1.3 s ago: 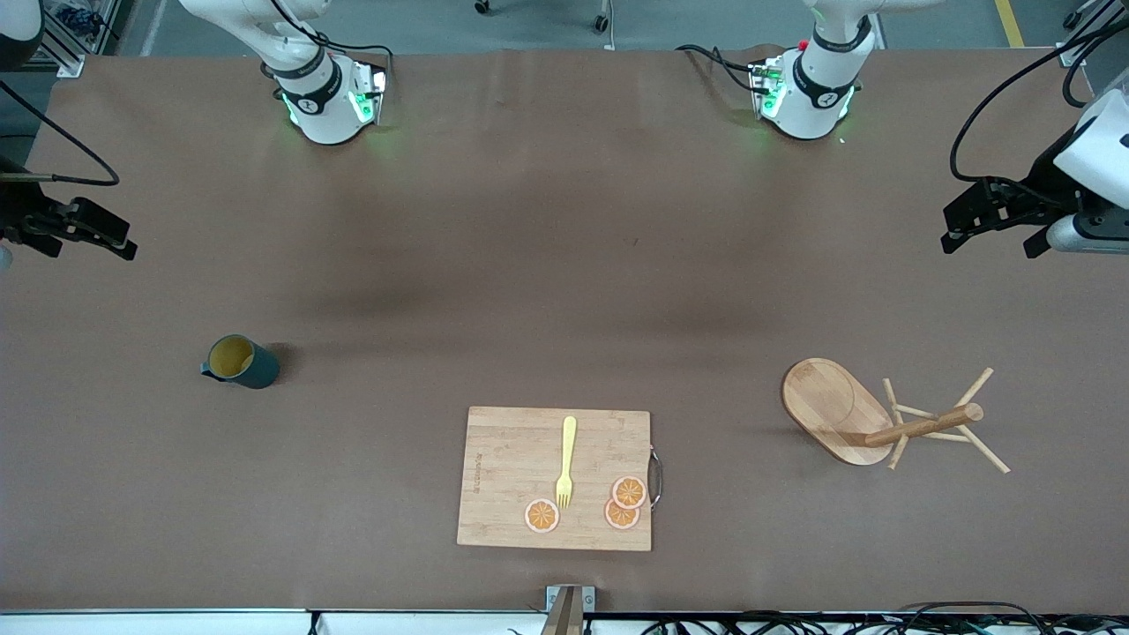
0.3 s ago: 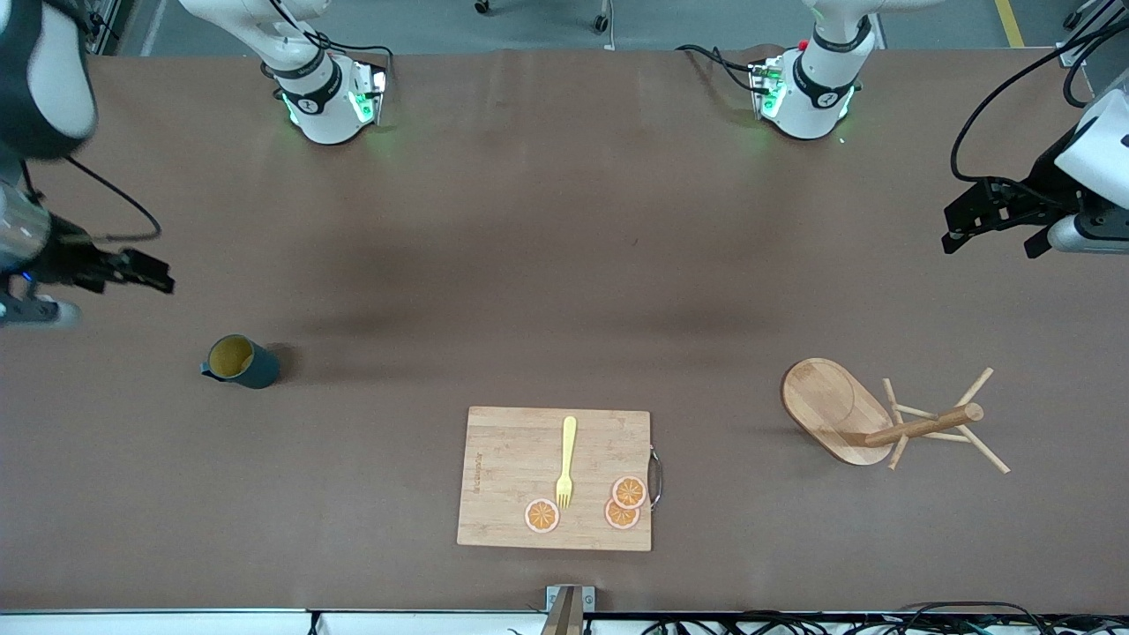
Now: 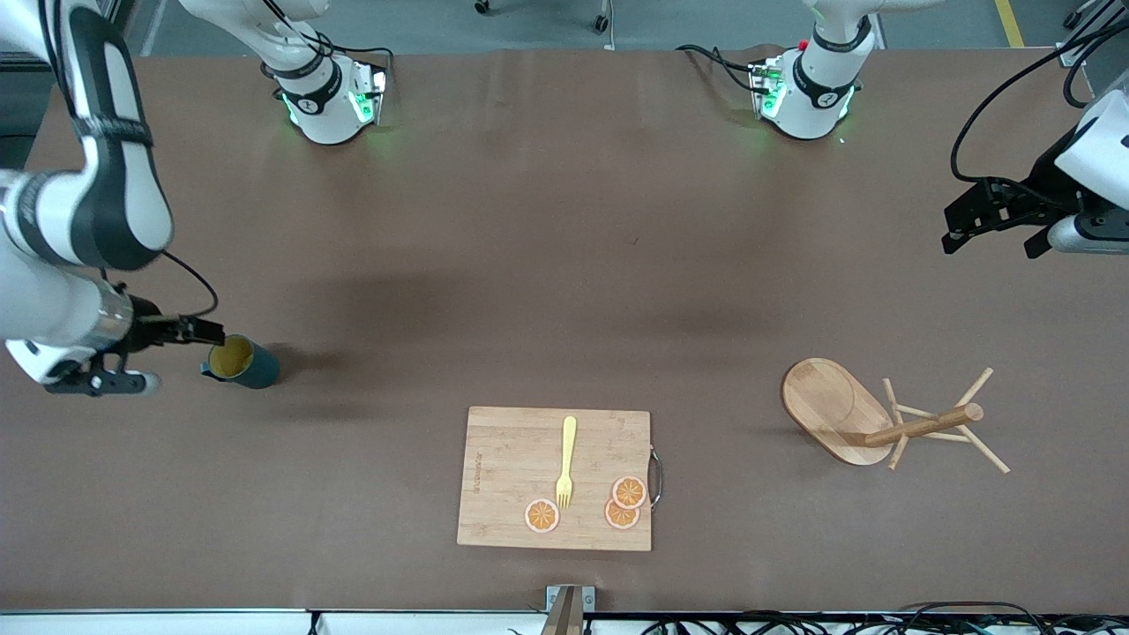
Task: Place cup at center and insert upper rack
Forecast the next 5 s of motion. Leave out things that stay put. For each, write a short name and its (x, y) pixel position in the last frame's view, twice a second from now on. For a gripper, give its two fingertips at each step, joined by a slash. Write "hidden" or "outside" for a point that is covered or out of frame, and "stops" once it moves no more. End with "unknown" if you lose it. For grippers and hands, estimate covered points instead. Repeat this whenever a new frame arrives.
dark teal cup: (242, 362) (242, 362) (242, 362) (242, 362) (289, 358) (376, 345) hidden hidden hidden hidden (593, 275)
robot's right gripper: (162, 337)/(218, 337) (202, 361)/(251, 361) (222, 366)/(270, 365) (255, 359)/(273, 358) (282, 351)/(285, 351) (386, 340)/(388, 339) (524, 289)/(527, 290) (578, 276)/(581, 277) (602, 277)/(605, 278) (610, 275)/(615, 278) (598, 268)/(631, 289)

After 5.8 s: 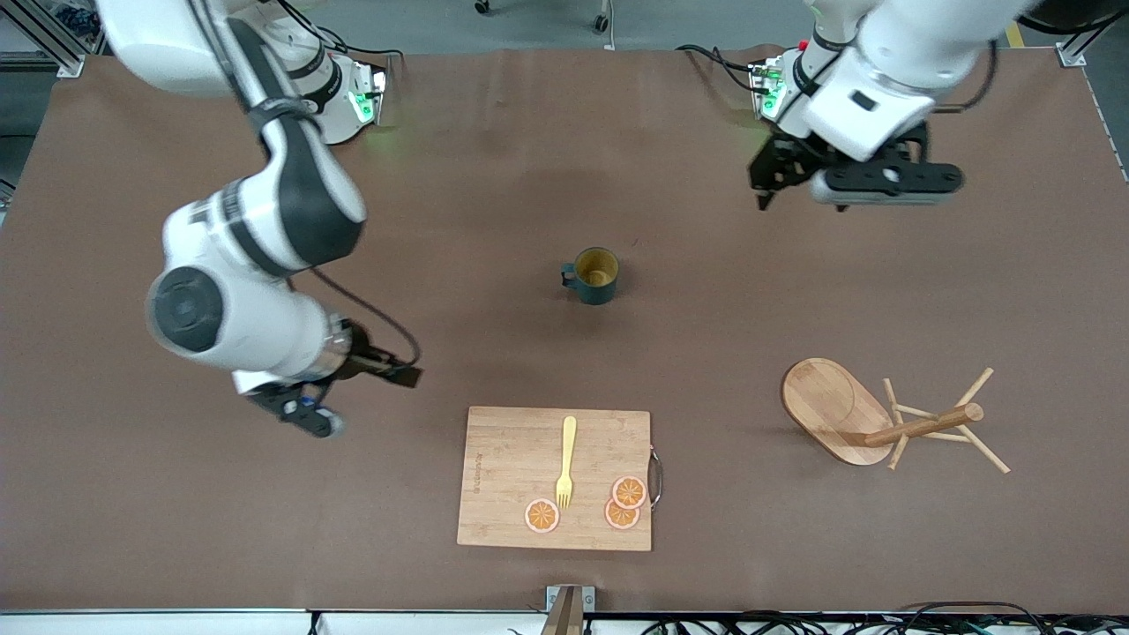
robot's left gripper: (759, 204)/(830, 205) (609, 190)/(673, 181) (532, 189)/(587, 174) (512, 202)/(562, 188) (512, 211)/(559, 200) (527, 236)/(571, 228) (532, 246)/(572, 239) (533, 256)/(571, 252) (534, 266)/(570, 264) (537, 272)/(572, 269) (534, 278)/(569, 276)
robot's right gripper: (359, 350)/(409, 373) (188, 352)/(239, 374) (47, 330)/(113, 335) (26, 308)/(97, 310) (41, 286)/(111, 288) (60, 275)/(129, 275) (72, 272)/(141, 272) stops

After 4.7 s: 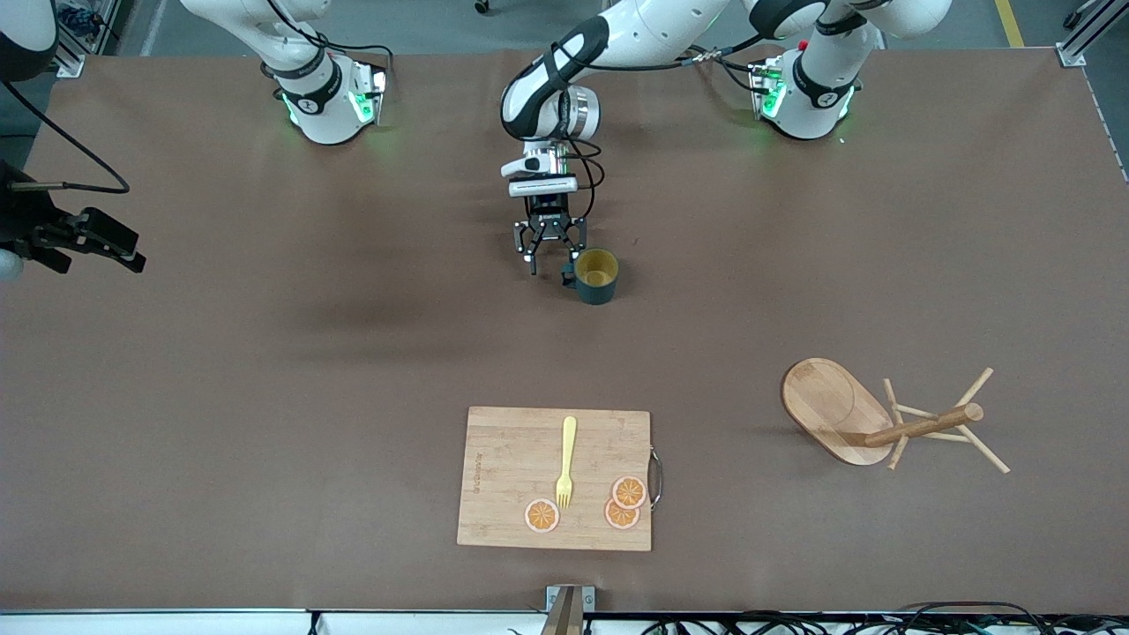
dark teal cup: (593, 275) (592, 275) (591, 275) (588, 276) (576, 276) (574, 278) (595, 291) (616, 305) (670, 335) (753, 354) (803, 362)
robot's left gripper: (535, 274)/(570, 272) (534, 279)/(568, 277) (541, 287)/(568, 284) (548, 288)/(562, 287) (546, 291)/(549, 290) (538, 289)/(540, 289) (525, 285)/(528, 284) (555, 317)/(557, 315) (636, 375)/(637, 372) (741, 396)/(741, 393) (804, 396)/(805, 394)

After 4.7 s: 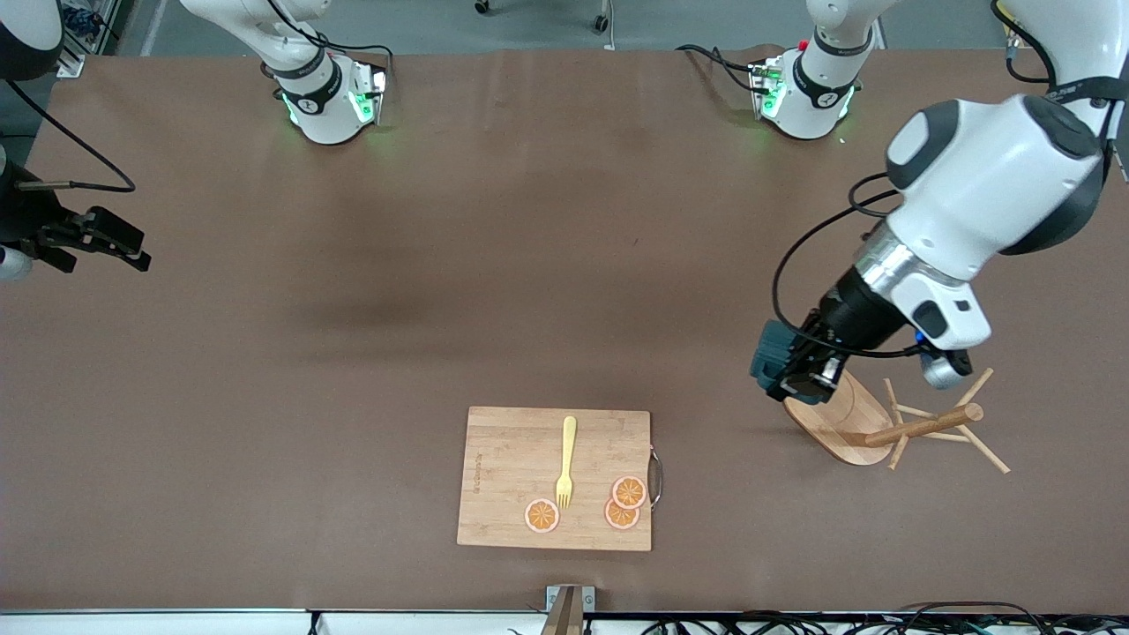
dark teal cup: (787, 360) (812, 363) (837, 367) (855, 376) (863, 384) (875, 388) (883, 396) (896, 404) stops
robot's left gripper: (773, 396)/(773, 393) (821, 395)/(821, 392) (844, 405)/(843, 402) (853, 415)/(853, 413) (861, 425)/(860, 422) (879, 429)/(878, 426) (889, 437)/(888, 434) (906, 444)/(903, 440) (936, 466)/(918, 428) (965, 434)/(973, 393) (964, 346)/(1015, 334)
robot's right gripper: (76, 266)/(145, 265) (68, 266)/(143, 264) (69, 265)/(139, 264) (71, 264)/(141, 264) (69, 253)/(139, 253) (78, 239)/(147, 238) (86, 227)/(154, 226) stops

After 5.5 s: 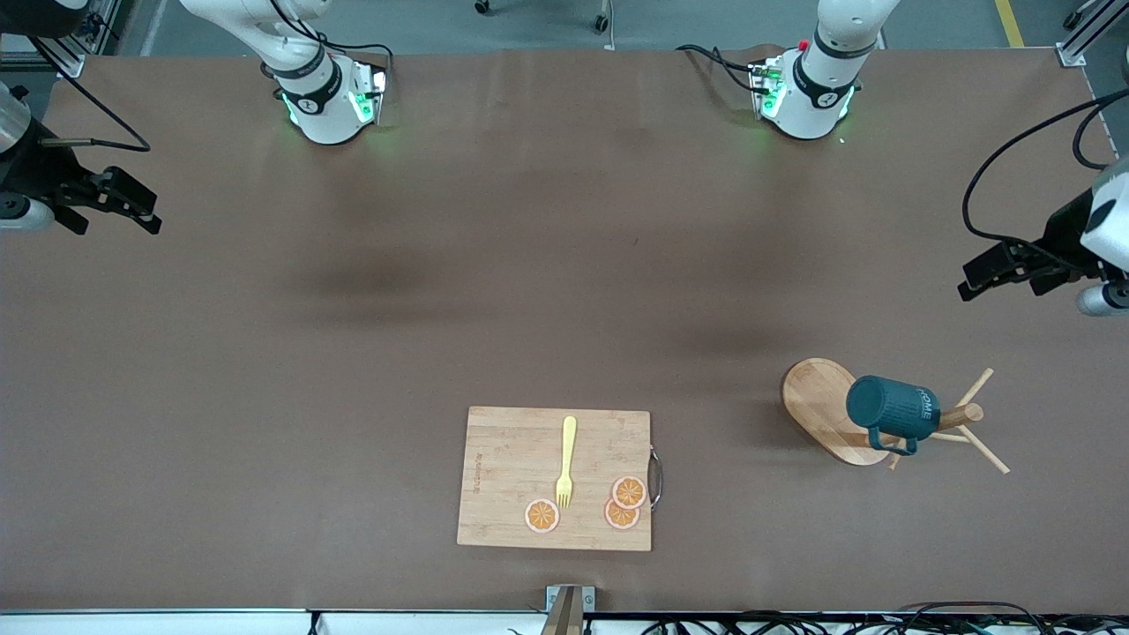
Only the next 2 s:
robot's left gripper: (964, 295)/(1030, 289) (947, 275)/(1020, 272) (958, 273)/(1031, 271) (961, 271)/(1035, 271) (966, 253)/(1041, 253)

